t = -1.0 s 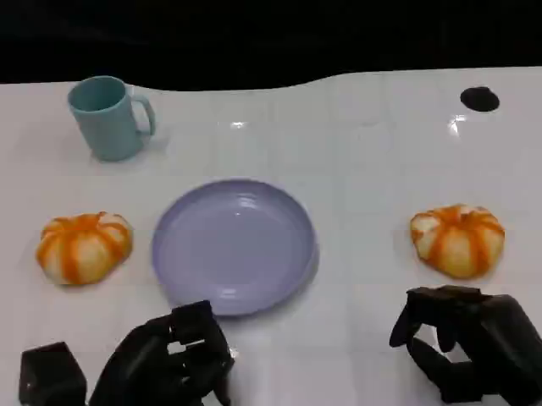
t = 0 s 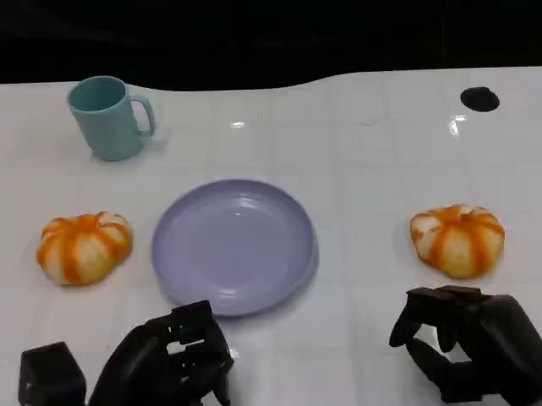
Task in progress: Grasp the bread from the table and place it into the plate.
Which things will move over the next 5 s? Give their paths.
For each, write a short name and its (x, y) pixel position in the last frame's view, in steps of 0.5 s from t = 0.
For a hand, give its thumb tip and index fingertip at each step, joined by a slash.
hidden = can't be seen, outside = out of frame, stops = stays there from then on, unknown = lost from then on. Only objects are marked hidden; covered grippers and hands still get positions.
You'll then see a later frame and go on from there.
orange striped bread: (457, 240) (457, 240) (457, 240) (457, 240) (457, 240) (456, 241) (455, 241) (451, 234) (396, 212) (323, 215) (263, 225)
right robot hand: (408, 341)/(392, 344) (408, 327)/(387, 315) (427, 307)/(406, 261) (444, 290)/(423, 218) (451, 281)/(428, 201) (447, 277)/(426, 209) (441, 273)/(422, 223) (432, 267)/(418, 229) (377, 250)/(364, 214) (309, 257)/(294, 222) (253, 264)/(236, 231)

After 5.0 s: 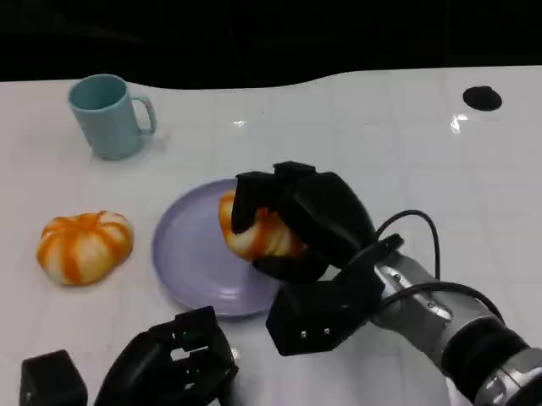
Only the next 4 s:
orange striped bread: (263, 225) (257, 233) (252, 264) stops
right robot hand: (253, 264)/(236, 231) (257, 271)/(218, 215) (247, 276)/(205, 201) (294, 278)/(258, 214) (351, 302)/(321, 265) (411, 331)/(388, 326) (430, 343)/(410, 350) (423, 343)/(403, 350) (418, 343)/(399, 350)

